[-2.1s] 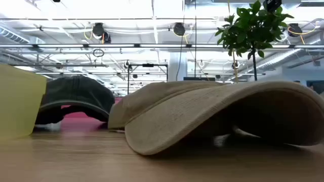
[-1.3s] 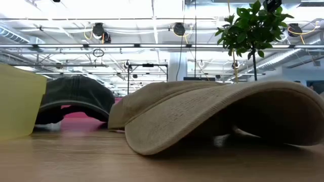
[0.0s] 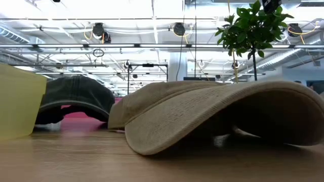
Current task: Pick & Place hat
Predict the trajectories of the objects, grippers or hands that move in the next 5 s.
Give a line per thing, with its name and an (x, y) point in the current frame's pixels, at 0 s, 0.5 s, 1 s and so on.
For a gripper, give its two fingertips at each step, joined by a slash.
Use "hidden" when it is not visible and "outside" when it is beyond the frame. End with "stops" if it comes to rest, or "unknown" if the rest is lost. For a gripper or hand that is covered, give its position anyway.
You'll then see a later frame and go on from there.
robot's left gripper: outside outside outside outside outside outside outside outside outside (97, 30)/(96, 24) (80, 56)/(78, 51)
robot's right gripper: outside outside outside outside outside outside outside outside outside (229, 5)/(227, 8) (231, 11)/(229, 14)

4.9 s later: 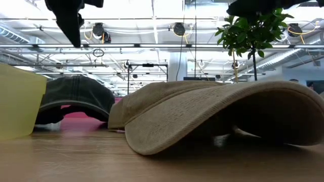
dark denim baseball cap: (74, 100) (74, 100) (74, 100) (74, 100) (75, 102) (75, 102) (68, 101) (77, 91) (90, 80) (102, 68) (103, 79)
robot's left gripper: (81, 52)/(79, 45) (73, 70)/(71, 69) (78, 71)/(76, 68) (78, 71)/(77, 69) (74, 88)/(73, 85) (72, 89)/(71, 88) (62, 87)/(62, 87) (70, 63)/(70, 63) (88, 47)/(88, 47) (101, 55)/(101, 55) (105, 63)/(105, 63)
robot's right gripper: (230, 10)/(229, 13) (231, 12)/(229, 15) (232, 15)/(230, 18) (232, 15)/(230, 18) (232, 15)/(230, 18) (232, 15)/(230, 18) (232, 16)/(230, 19) (232, 16)/(230, 19) (232, 17)/(231, 20) (233, 19)/(231, 22) (235, 23)/(233, 26)

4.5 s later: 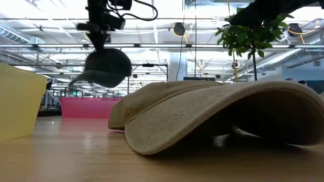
dark denim baseball cap: (102, 68) (103, 79) (104, 90) (104, 95) (102, 95) (101, 97) (100, 101) stops
pink plastic bin: (101, 108) (96, 107) (90, 107) stops
robot's left gripper: (101, 55)/(101, 55) (105, 63)/(105, 63) (101, 77)/(101, 77) (96, 80)/(95, 80) (97, 82)/(97, 82) (98, 81)/(96, 82) (127, 71)/(126, 74) (156, 53)/(156, 54) (148, 57)/(148, 57) (91, 89)/(86, 90) (84, 107)/(80, 110)
robot's right gripper: (233, 19)/(231, 22) (235, 23)/(233, 26) (235, 23)/(233, 26) (235, 23)/(233, 26) (235, 23)/(233, 26) (235, 23)/(233, 26) (235, 23)/(233, 26) (235, 23)/(233, 26) (235, 31)/(234, 33) stops

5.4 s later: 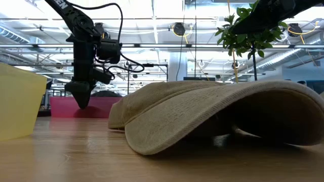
robot's left gripper: (87, 106)/(85, 109) (81, 103)/(79, 106) (106, 63)/(107, 63) (128, 30)/(129, 27) (133, 26)/(133, 22) (133, 26)/(133, 22) (132, 30)/(132, 26) (132, 31)/(132, 27) (132, 29)/(132, 25) (147, 28)/(147, 24) (158, 23)/(159, 21)
robot's right gripper: (234, 29)/(233, 31) (234, 33)/(233, 34) (230, 42)/(230, 43) (220, 56)/(221, 56) (216, 85)/(217, 85) (214, 101)/(216, 100) (213, 97)/(214, 96) (215, 101)/(217, 101) (216, 101)/(216, 101) (208, 83)/(208, 83) (205, 63)/(205, 63)

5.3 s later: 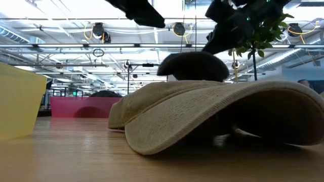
dark grey baseball cap: (194, 69) (191, 60) (190, 61) (186, 59) (160, 69) (134, 59) (109, 58) (106, 75) (103, 92) stops
robot's left gripper: (168, 27)/(168, 23) (185, 50)/(184, 47) (184, 51)/(184, 50) (178, 56)/(178, 56) (159, 68)/(159, 68) (129, 42)/(129, 42) (102, 56)/(101, 56) (101, 71)/(101, 71) (100, 83)/(99, 84) stops
robot's right gripper: (202, 52)/(202, 52) (201, 47)/(201, 47) (201, 46)/(201, 46) (199, 47)/(199, 47) (202, 48)/(201, 48) (211, 43)/(208, 45) (213, 42)/(211, 44) (213, 45)/(211, 47) (211, 52)/(210, 53) stops

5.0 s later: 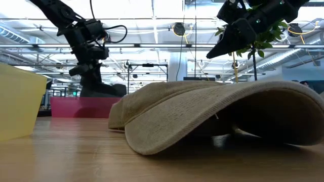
dark denim baseball cap: (101, 104) (101, 104) (101, 104) (100, 105) (100, 106) (98, 106) (96, 106) (95, 106) (94, 106) (90, 106) (90, 106)
dark grey baseball cap: (103, 93) (102, 93) (102, 92) (101, 95) (100, 96) (100, 97) (101, 99) (101, 100) (101, 99) (96, 100) (96, 99)
pink plastic bin: (92, 107) (92, 107) (92, 107) (92, 107) (91, 107) (90, 107) (88, 107) (87, 107) (86, 107) stops
robot's left gripper: (101, 82)/(98, 85) (105, 67)/(104, 71) (111, 71)/(115, 70) (99, 99)/(102, 100) (101, 100)/(102, 101) (105, 83)/(107, 84) (105, 105)/(106, 107) (105, 95)/(106, 97) (101, 89)/(102, 91) (91, 99)/(92, 101) (100, 73)/(103, 74)
robot's right gripper: (211, 54)/(210, 55) (211, 54)/(210, 54) (210, 53)/(210, 54) (211, 54)/(210, 54) (211, 54)/(210, 54) (211, 54)/(210, 54) (211, 54)/(210, 54) (212, 55)/(211, 55) (211, 55)/(211, 55) (211, 55)/(211, 55) (218, 45)/(217, 47)

